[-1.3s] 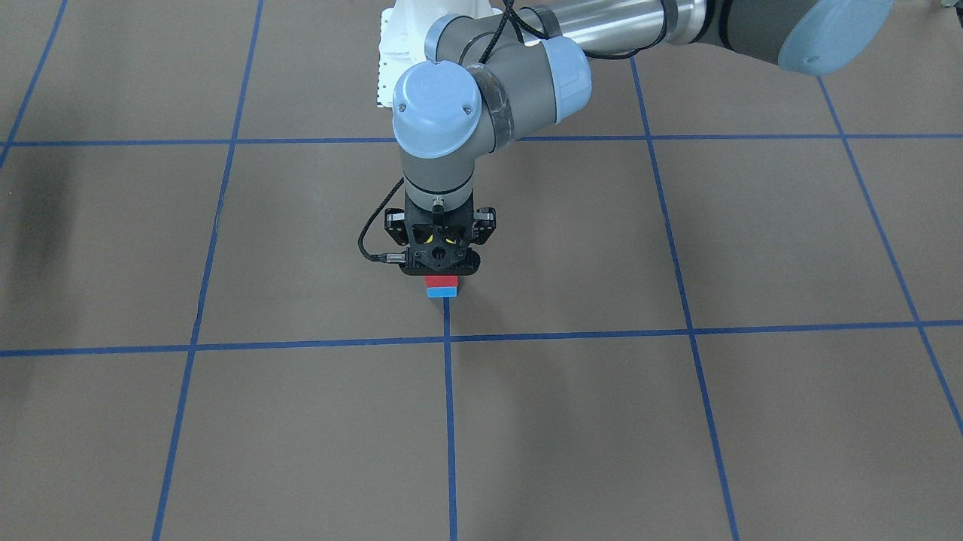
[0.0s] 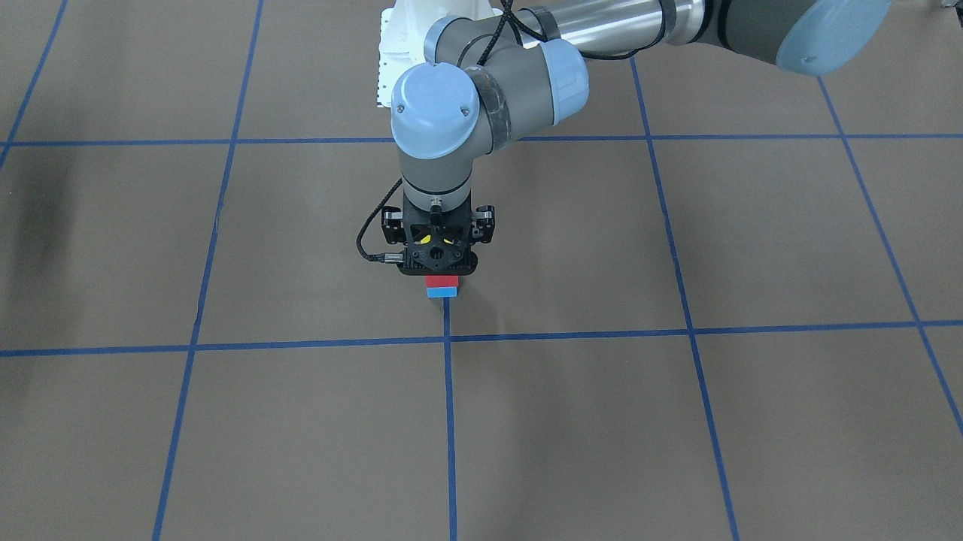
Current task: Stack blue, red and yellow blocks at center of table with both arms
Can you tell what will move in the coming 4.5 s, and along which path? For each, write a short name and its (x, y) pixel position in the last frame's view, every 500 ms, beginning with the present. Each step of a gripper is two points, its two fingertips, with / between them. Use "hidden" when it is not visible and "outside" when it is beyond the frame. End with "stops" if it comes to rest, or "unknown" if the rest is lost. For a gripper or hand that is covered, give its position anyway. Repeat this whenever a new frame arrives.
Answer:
robot's left gripper: (459, 252)/(421, 252) (469, 245)/(408, 244) (574, 202)/(511, 194) (823, 217)/(754, 203) outside/(956, 223) outside outside outside outside outside

